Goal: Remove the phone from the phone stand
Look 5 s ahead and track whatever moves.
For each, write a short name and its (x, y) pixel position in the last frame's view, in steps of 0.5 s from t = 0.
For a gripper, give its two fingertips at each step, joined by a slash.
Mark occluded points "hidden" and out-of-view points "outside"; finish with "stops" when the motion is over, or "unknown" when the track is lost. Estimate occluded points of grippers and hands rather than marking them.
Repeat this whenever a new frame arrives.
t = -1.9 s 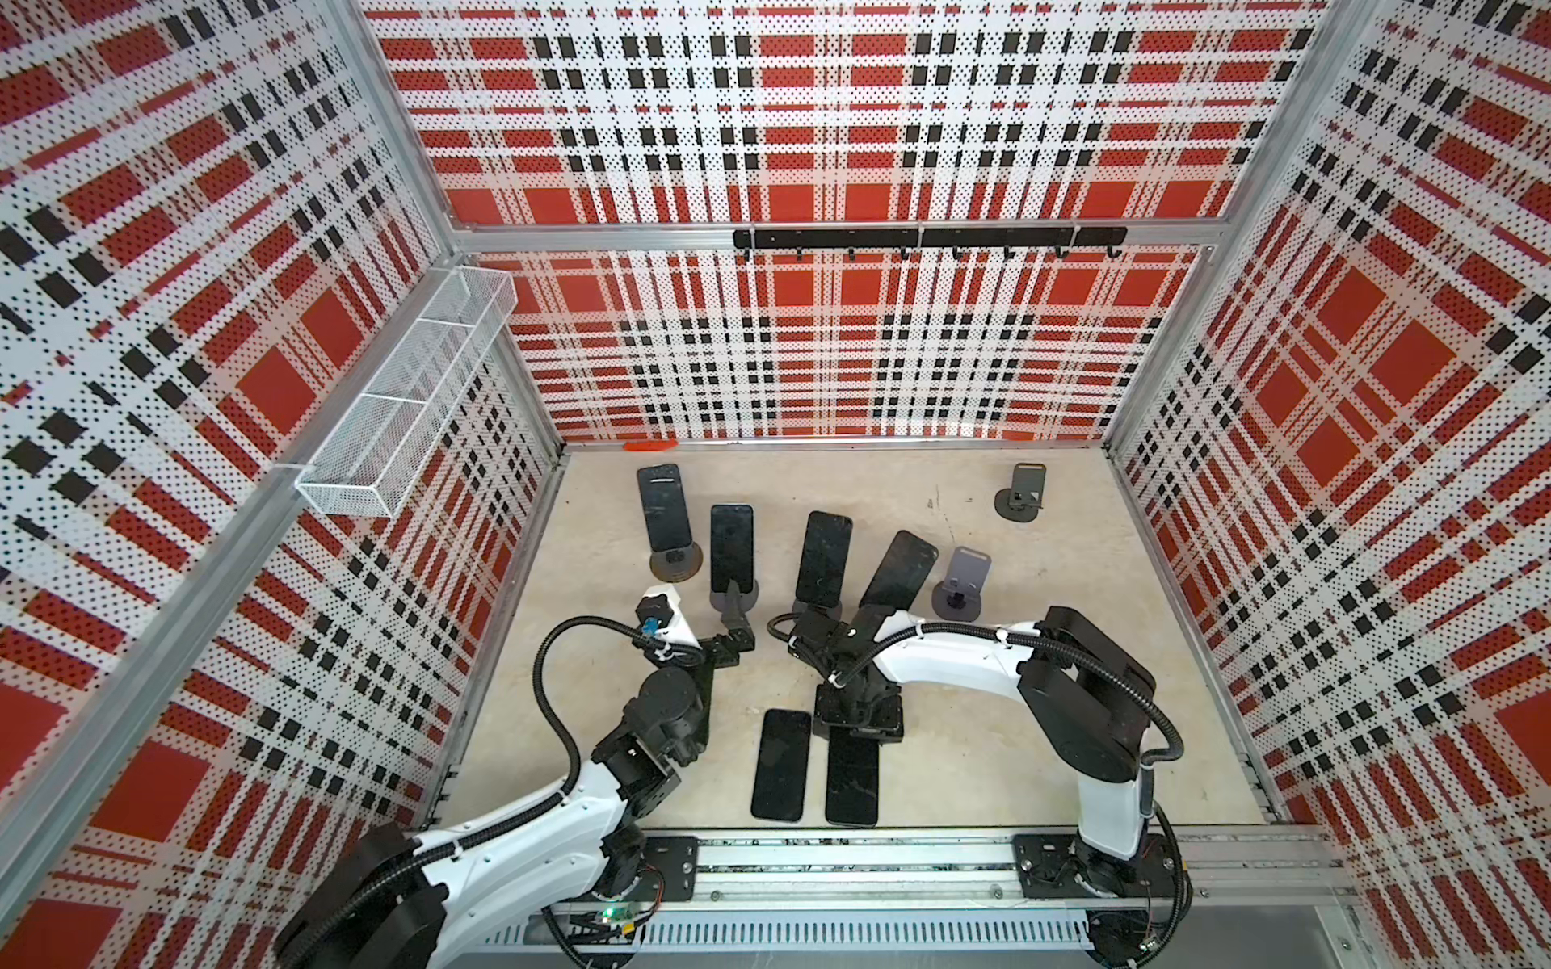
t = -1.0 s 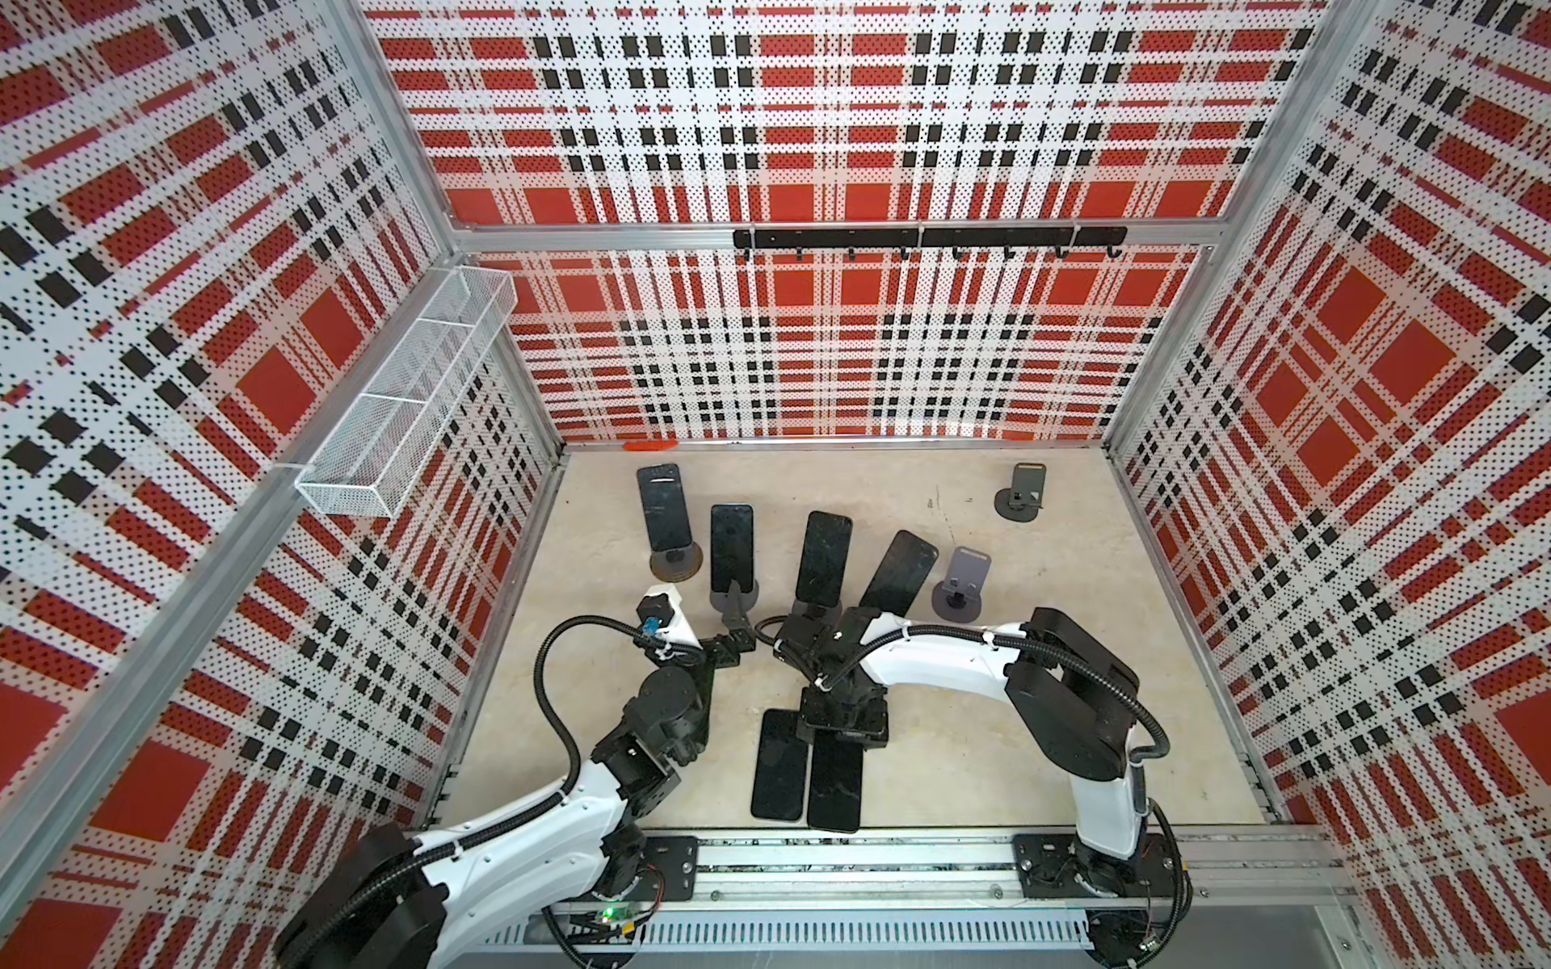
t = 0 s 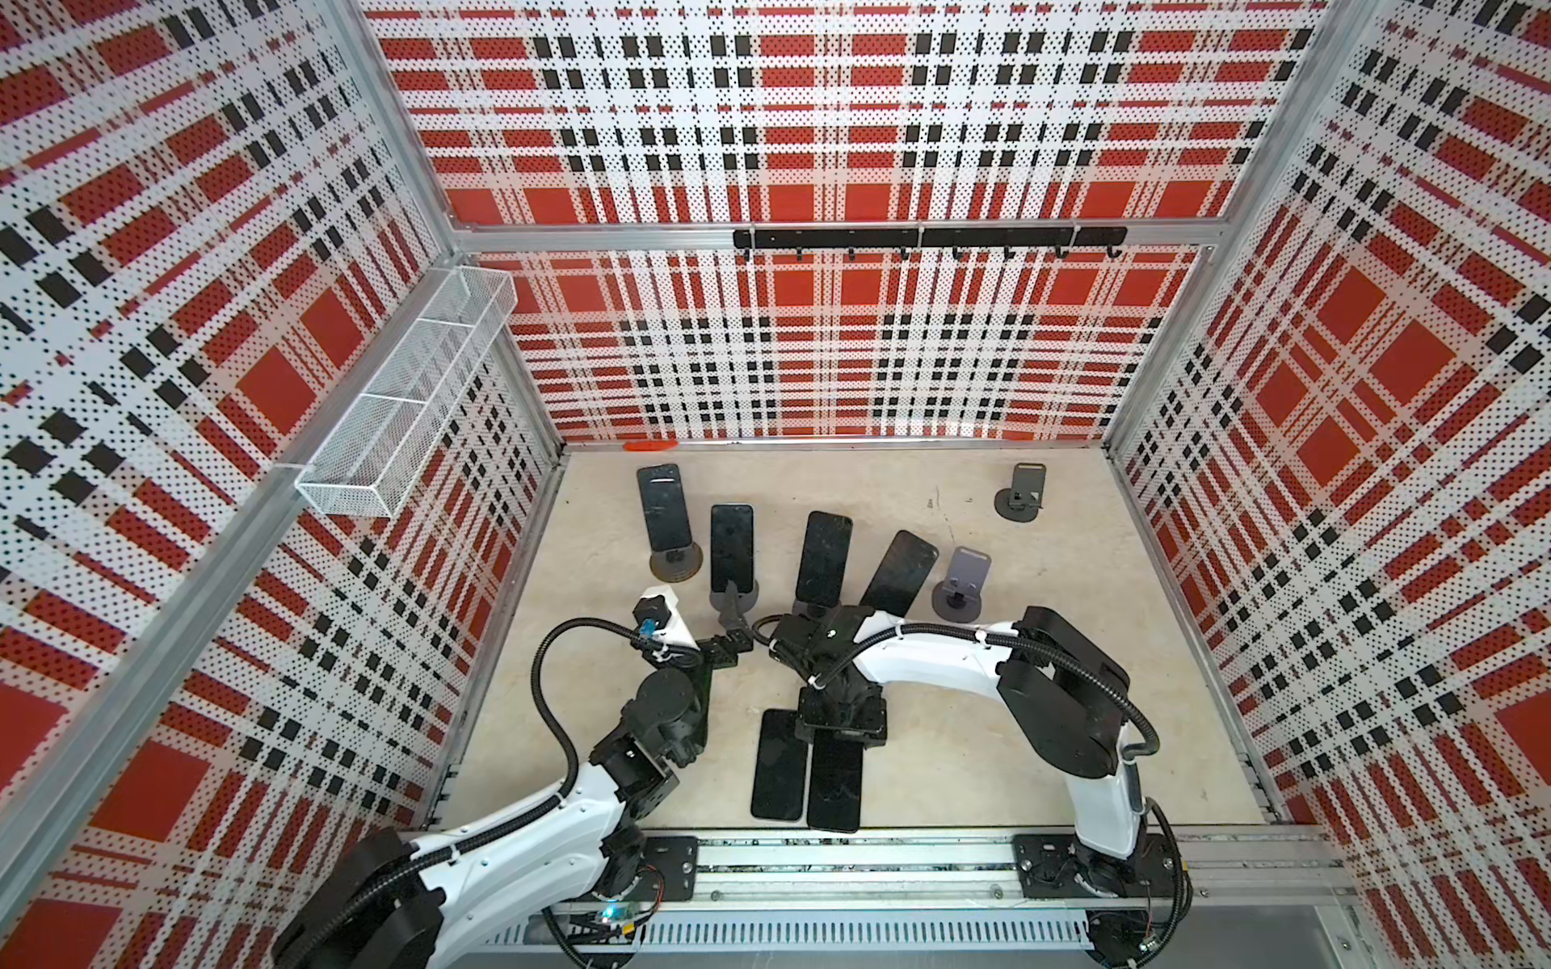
purple-grey phone stand: (962, 584) (962, 584) (962, 584) hidden (962, 584) (962, 584) (962, 584) (962, 584) (963, 584) (968, 586) (977, 516)
robot's left gripper: (670, 596)/(733, 585) (670, 596)/(732, 586) (669, 598)/(732, 587) (665, 600)/(727, 586) (650, 602)/(710, 582) stops
robot's right gripper: (813, 739)/(865, 745) (813, 731)/(864, 734) (816, 703)/(877, 708) (868, 594)/(929, 619) (960, 548)/(1025, 578) (1002, 551)/(1067, 577) (963, 554)/(1021, 580) (952, 550)/(1006, 575) (954, 560)/(996, 577) (961, 561)/(995, 573) (975, 497)/(1008, 509)

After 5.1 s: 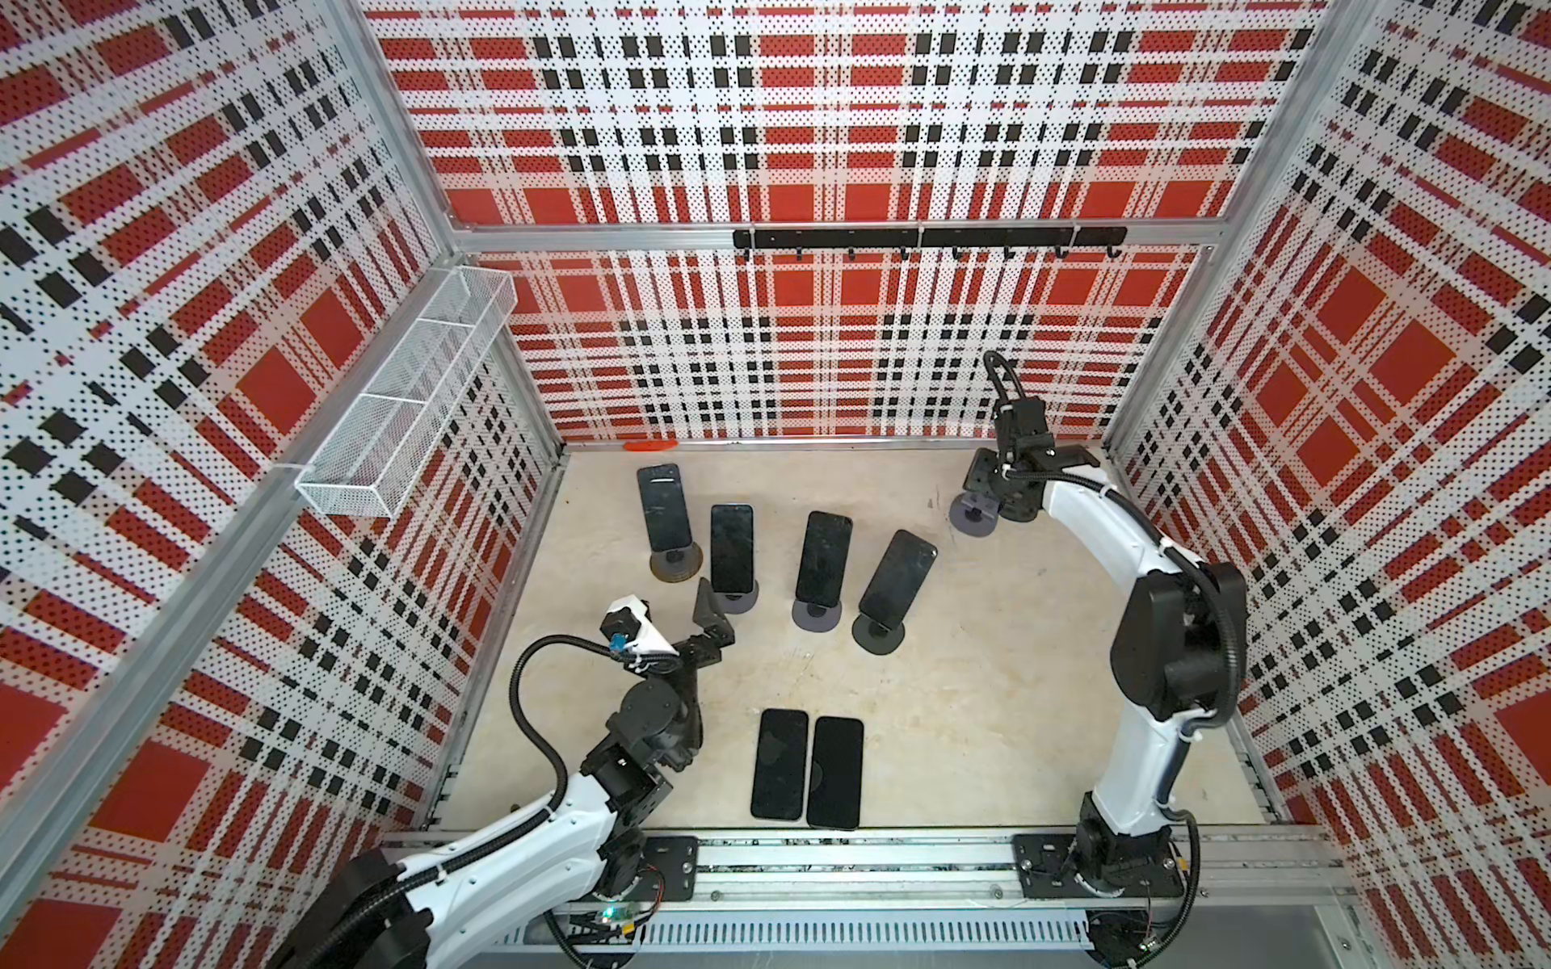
robot's left gripper: (646, 602)/(706, 581) (645, 606)/(704, 584) (640, 609)/(697, 587) (640, 608)/(697, 586) (646, 607)/(702, 587) (652, 607)/(709, 589) (680, 594)/(741, 583) (752, 522)/(823, 523) (835, 501)/(899, 521) (888, 501)/(946, 525) (888, 511)/(943, 536)
robot's right gripper: (971, 475)/(1004, 487) (953, 459)/(984, 466) (959, 470)/(990, 476) (955, 473)/(997, 481) (973, 473)/(1020, 486) (945, 516)/(995, 534) (949, 533)/(997, 553) (974, 514)/(1031, 531) (1008, 546)/(1064, 562) (1007, 559)/(1060, 574) (1020, 557)/(1075, 574)

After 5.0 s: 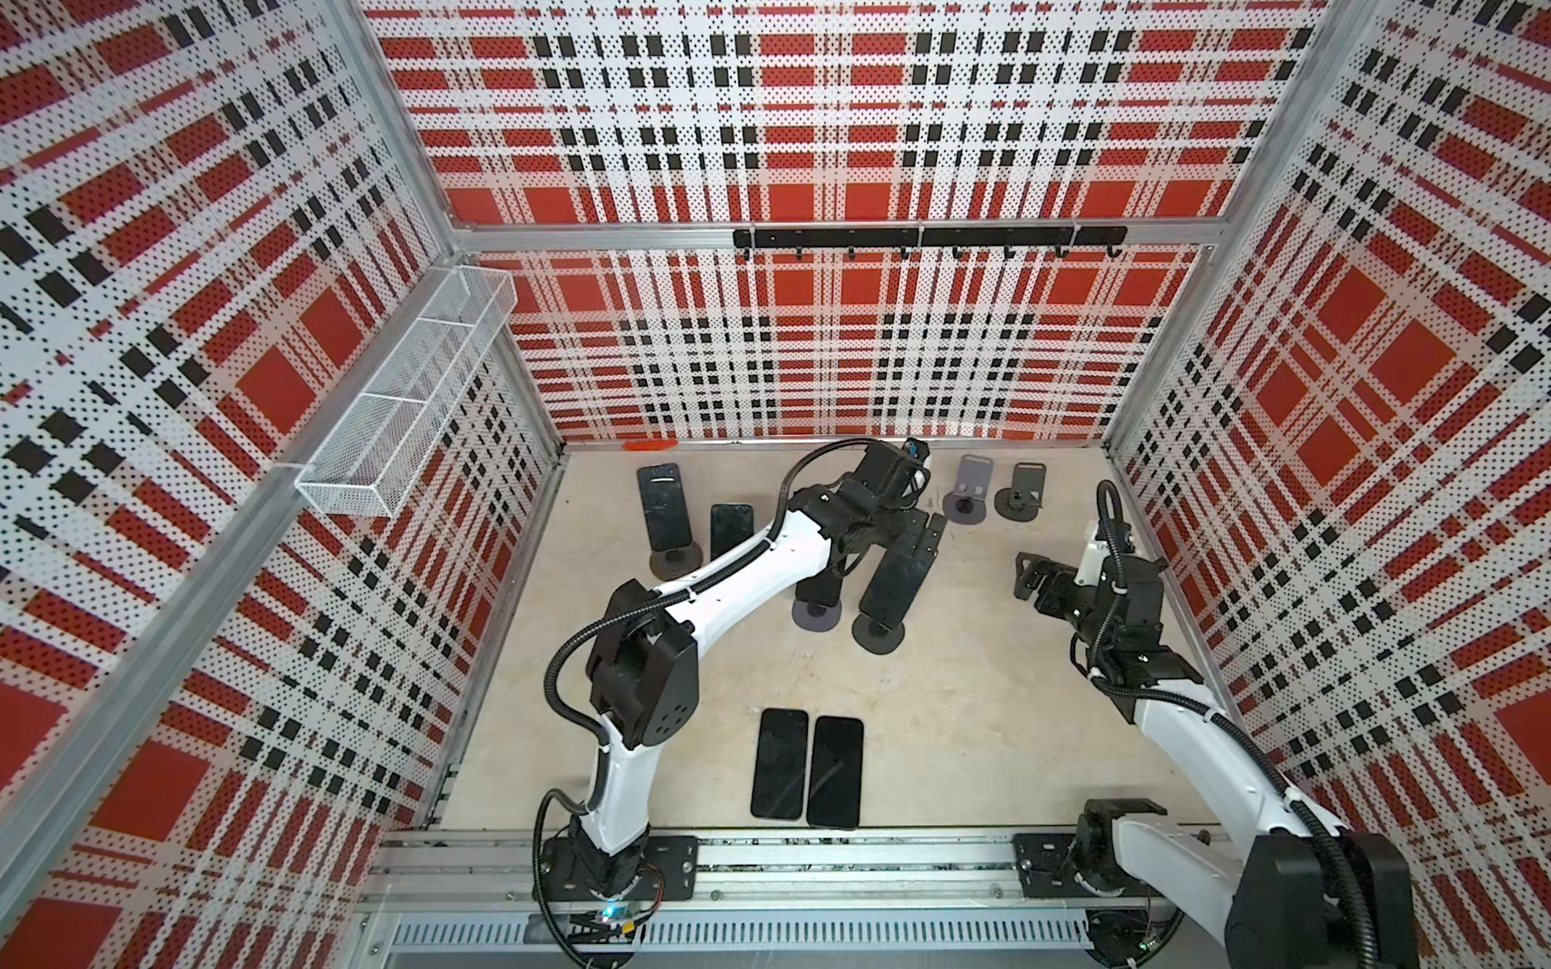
black phone: (897, 579) (897, 579) (897, 579) (897, 579) (897, 579) (896, 580) (895, 581) (893, 578) (892, 567) (880, 603) (794, 659)
robot's left gripper: (888, 511)/(943, 536) (895, 520)/(947, 546) (898, 526)/(949, 553) (896, 530)/(948, 558) (893, 534)/(943, 562) (893, 547)/(934, 571) (894, 550)/(932, 572) (888, 550)/(927, 569) (886, 533)/(928, 552) (882, 563)/(927, 587) (779, 635)/(826, 648)

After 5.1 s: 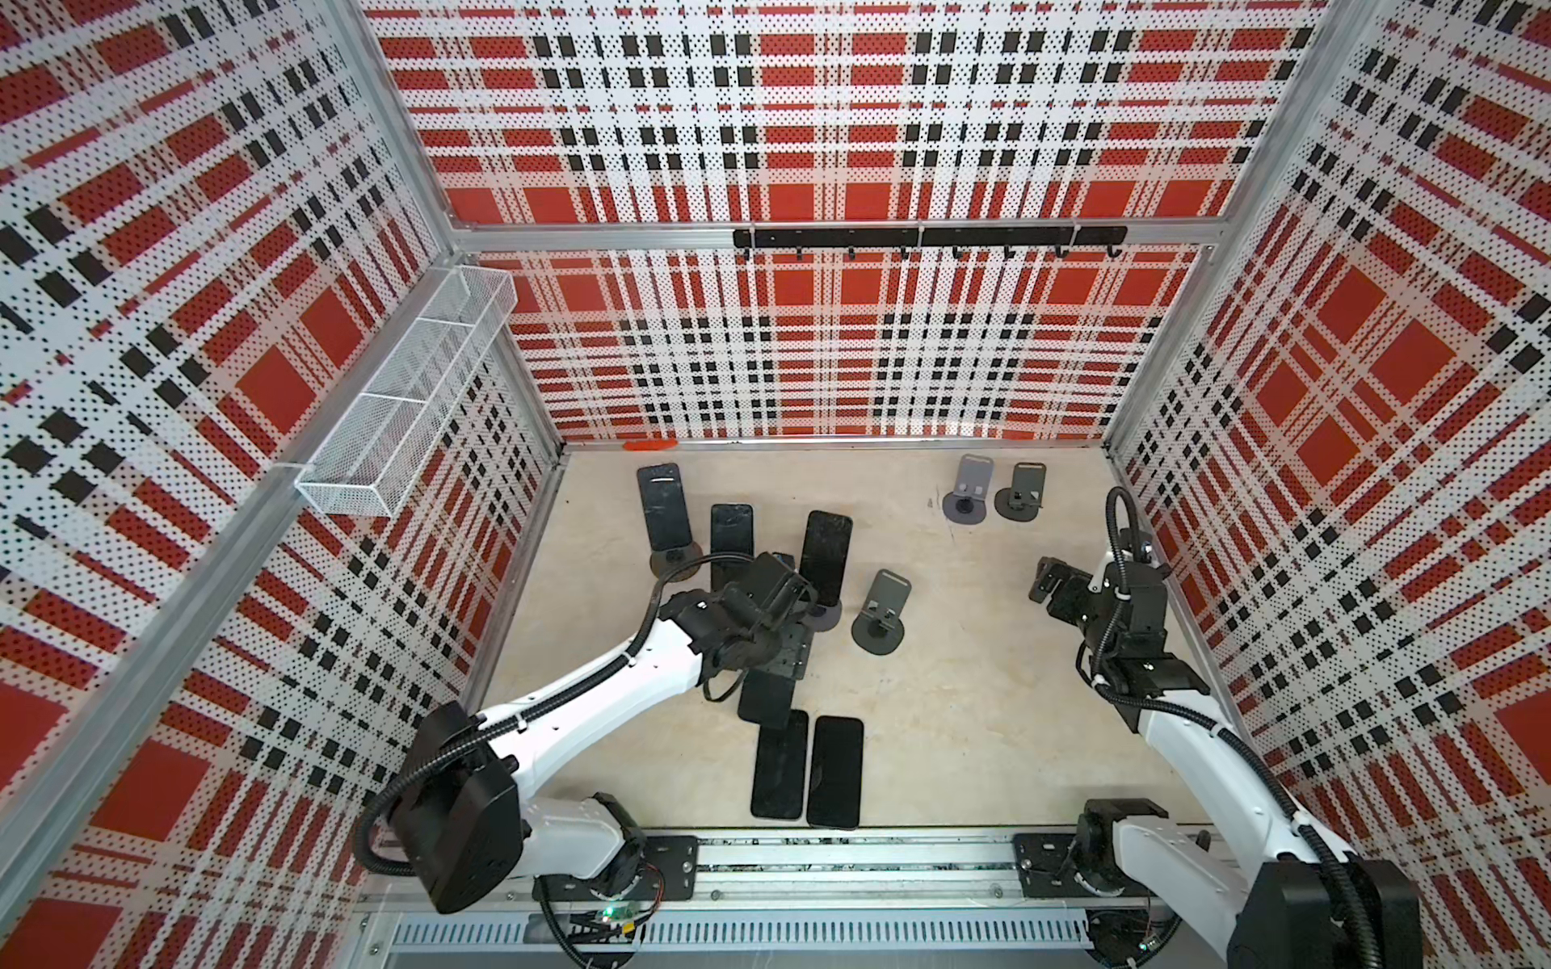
black phone: (773, 671) (752, 676) (738, 680) stops
robot's left gripper: (758, 641)/(805, 652) (716, 643)/(763, 646) (718, 657)/(763, 660) (727, 664)/(771, 667) (727, 660)/(770, 663) (726, 658)/(769, 662) (729, 652)/(771, 656) (728, 651)/(773, 656) (727, 650)/(773, 656) (727, 650)/(773, 656) (717, 643)/(767, 649)

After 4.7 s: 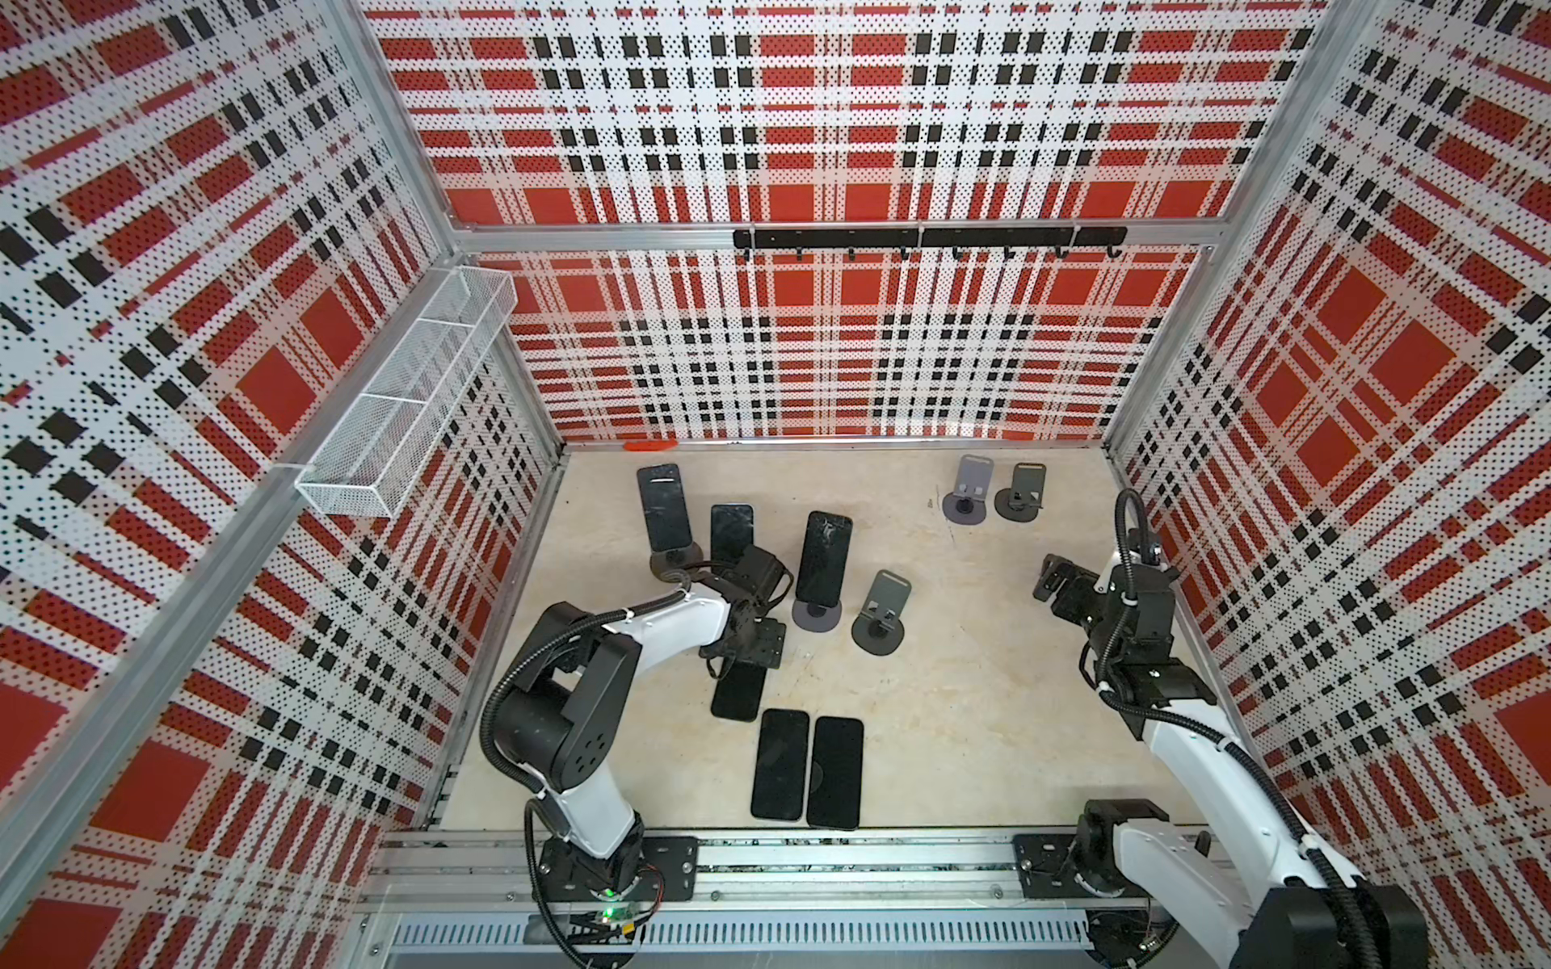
dark grey phone stand: (882, 613) (882, 613) (882, 613) (882, 613) (882, 613) (882, 613) (884, 613) (890, 603) (901, 567) (912, 518) (914, 491)
robot's left gripper: (727, 650)/(773, 656) (720, 606)/(773, 610) (702, 539)/(767, 535) (662, 581)/(724, 569) (641, 606)/(702, 590) (627, 610)/(687, 590) stops
robot's right gripper: (1049, 558)/(1108, 584) (1040, 559)/(1098, 582) (943, 566)/(991, 584) (873, 566)/(933, 589) (864, 569)/(922, 591) (866, 580)/(919, 601) (871, 584)/(909, 598) (873, 580)/(906, 589) (897, 528)/(930, 538) (910, 464)/(940, 478) (911, 464)/(936, 478)

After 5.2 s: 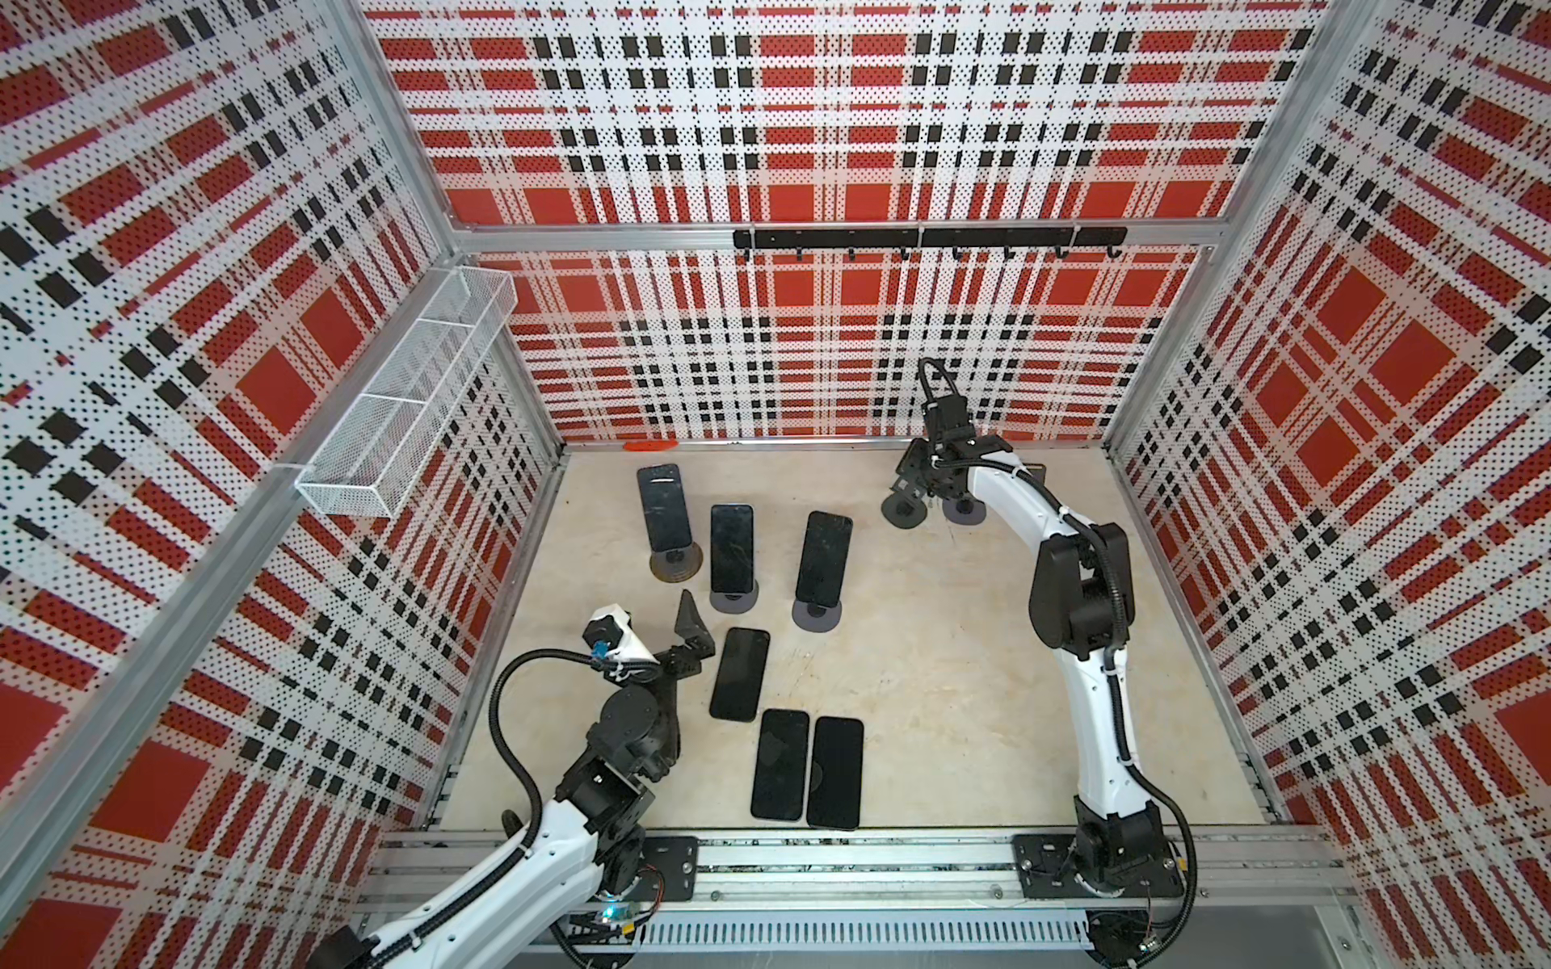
robot's right gripper: (906, 462)/(934, 479) (908, 460)/(941, 479) (911, 461)/(954, 479) (829, 474)/(891, 491) (810, 495)/(871, 507) (802, 502)/(862, 514) (801, 512)/(858, 522) stops

